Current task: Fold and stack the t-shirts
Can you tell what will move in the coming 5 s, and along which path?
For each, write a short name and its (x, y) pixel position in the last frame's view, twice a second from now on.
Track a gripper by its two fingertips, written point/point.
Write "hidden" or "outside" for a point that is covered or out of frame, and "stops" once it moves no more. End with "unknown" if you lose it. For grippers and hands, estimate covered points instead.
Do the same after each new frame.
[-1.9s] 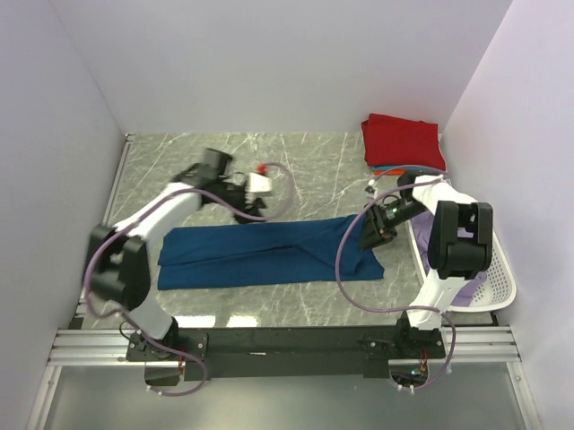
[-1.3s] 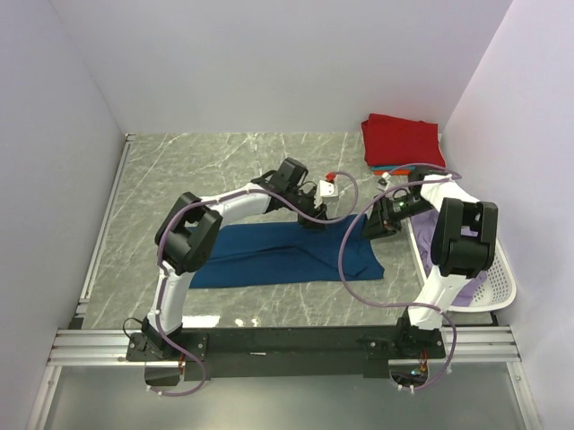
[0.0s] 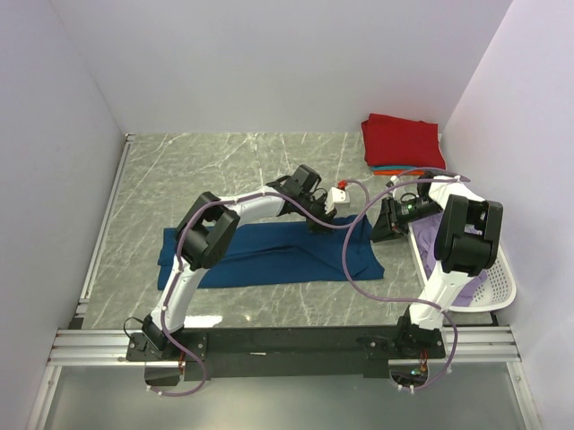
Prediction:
robot's left gripper: (333, 232)/(333, 233) (330, 231)/(330, 231) (315, 228)/(315, 228) (299, 224)/(301, 232) (252, 237)/(256, 239) (221, 243)/(224, 241) (208, 238)/(210, 236) (226, 225)/(228, 225) (204, 233)/(206, 231) (179, 219)/(186, 219) (170, 235)/(176, 239)
robot's right gripper: (369, 238)/(372, 240) (369, 238)/(372, 240) (369, 238)/(372, 240) (363, 240)/(366, 241) (325, 240)/(328, 240) (326, 246)/(329, 246) (330, 213)/(334, 214) (333, 206)/(335, 207) (352, 202)/(355, 204) (353, 200)/(360, 202) (355, 225)/(361, 225)

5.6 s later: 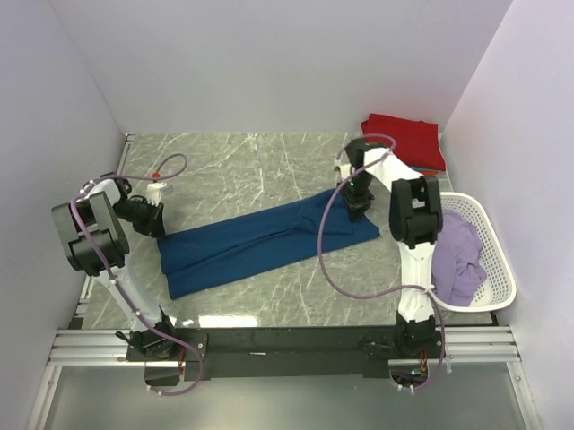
blue t-shirt with cartoon print: (267, 243) (259, 231) (259, 231) (251, 224) (242, 217) (235, 211) (235, 211) (236, 212) (246, 213) (271, 216) (273, 216)
robot's left gripper: (166, 238)/(166, 238) (147, 183)/(170, 196) (225, 120)/(239, 143) (314, 197)/(314, 197) (305, 185)/(305, 185) (243, 147)/(249, 148) (226, 142)/(239, 146) (207, 238)/(227, 244) (231, 253)/(247, 258) (286, 255)/(306, 263) (253, 186)/(268, 186)
robot's right gripper: (351, 220)/(356, 219) (338, 171)/(352, 167) (350, 146)/(368, 144) (375, 180)/(391, 183) (376, 182)/(393, 185) (378, 182)/(394, 185) (378, 177)/(394, 180) (376, 183)/(393, 186) (378, 184)/(395, 187) (376, 188)/(394, 190) (331, 210)/(343, 208)

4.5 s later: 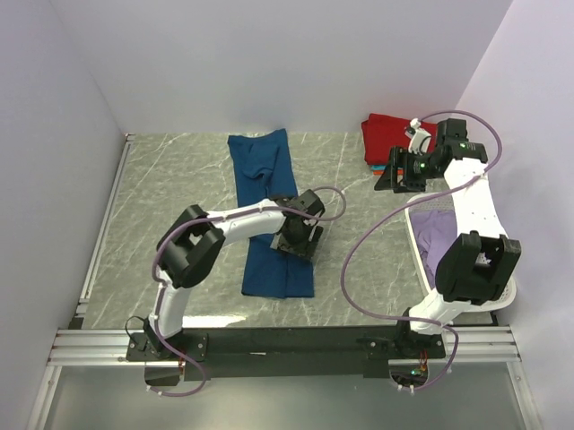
robot's left gripper: (285, 256)/(308, 263) (249, 180)/(262, 179) (254, 160)/(261, 159) (269, 162)/(277, 162) (269, 155)/(283, 154) (198, 121)/(215, 131) (204, 227)/(216, 249) (228, 283)/(225, 308) (249, 295)/(245, 309) (251, 288)/(247, 302) (251, 289)/(248, 300)
robot's right gripper: (376, 188)/(393, 190) (328, 212)/(339, 210) (317, 223)/(321, 223) (319, 227)/(323, 227) (318, 227)/(323, 226) (297, 238)/(301, 236) (287, 277)/(290, 275) (297, 269)/(301, 254) (319, 306)/(315, 290) (309, 301)/(304, 286) (304, 300)/(300, 290)

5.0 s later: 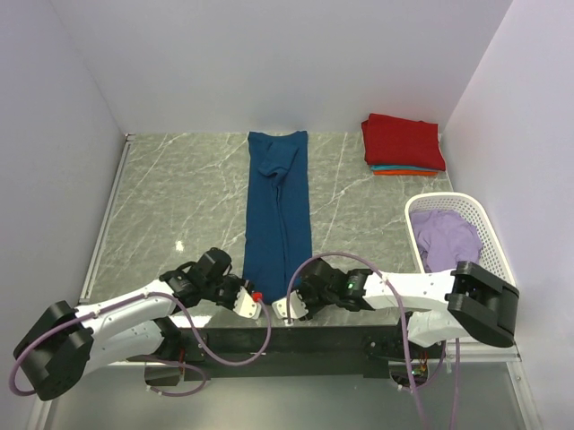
blue t-shirt with cartoon print: (277, 219) (277, 219) (277, 208) (277, 198) (277, 192) stops
robot's left gripper: (251, 290)/(248, 300) (247, 300)/(247, 300) (244, 259)/(244, 259) (247, 208)/(247, 208) (248, 187)/(249, 196) (234, 211)/(236, 226) (245, 236)/(245, 251) (230, 214)/(233, 223) (253, 227)/(260, 223) (271, 240)/(275, 227) (252, 239)/(257, 224)
robot's right gripper: (304, 300)/(300, 290) (303, 298)/(303, 298) (302, 260)/(302, 260) (300, 215)/(300, 215) (303, 201)/(304, 187) (306, 213)/(307, 203) (304, 245)/(304, 235) (316, 224)/(318, 219) (279, 224)/(291, 224) (274, 227)/(284, 236) (286, 228)/(296, 239)

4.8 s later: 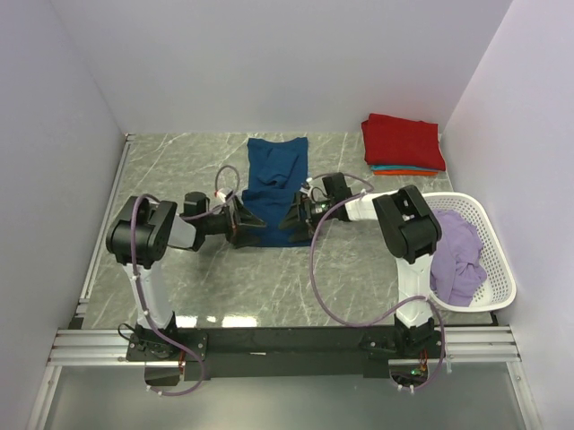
blue t-shirt with cartoon print: (277, 193) (277, 193) (279, 192) (280, 192) (282, 192) (282, 192) (282, 192) (282, 192) (282, 192) (280, 189) (279, 177)
robot's left gripper: (260, 240)/(265, 226) (245, 236)/(252, 227) (255, 197)/(260, 191) (247, 189)/(249, 180) (237, 198)/(245, 210) (253, 244)/(255, 257) (254, 242)/(253, 254) (256, 239)/(255, 249) (258, 239)/(257, 245) (255, 243)/(255, 243) (245, 210)/(245, 210)
robot's right gripper: (278, 229)/(289, 241) (290, 234)/(300, 242) (286, 198)/(291, 200) (304, 195)/(307, 198) (310, 206)/(317, 205) (322, 246)/(329, 244) (318, 237)/(322, 224) (316, 243)/(317, 228) (316, 243)/(315, 231) (315, 234)/(315, 234) (313, 207)/(313, 207)

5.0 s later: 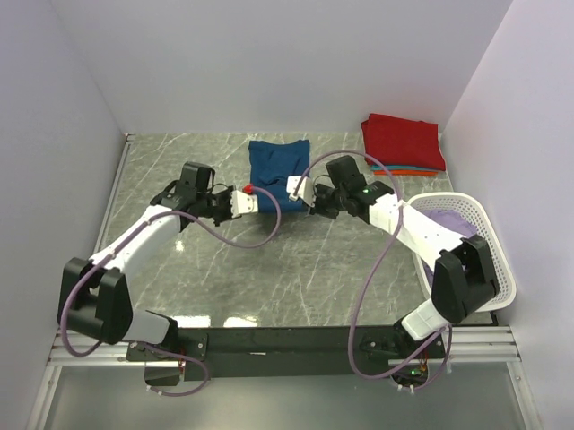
blue t-shirt with cartoon print: (279, 176) (282, 239) (284, 248) (284, 261) (284, 274) (284, 282) stops
robot's left gripper: (245, 212)/(245, 212) (237, 266)/(237, 266) (245, 223)/(245, 223) (243, 222)/(243, 222) (240, 250)/(242, 254) (266, 235)/(267, 248) (282, 250)/(282, 260) (285, 250)/(285, 262) (288, 247)/(288, 257) (287, 255)/(287, 255) (291, 257)/(291, 257)
robot's right gripper: (314, 208)/(314, 208) (324, 252)/(324, 252) (318, 217)/(318, 217) (308, 222)/(308, 222) (312, 256)/(314, 253) (309, 222)/(311, 221) (301, 227)/(302, 228) (300, 231)/(301, 232) (298, 235)/(299, 235) (292, 236)/(294, 236) (282, 252)/(283, 252)

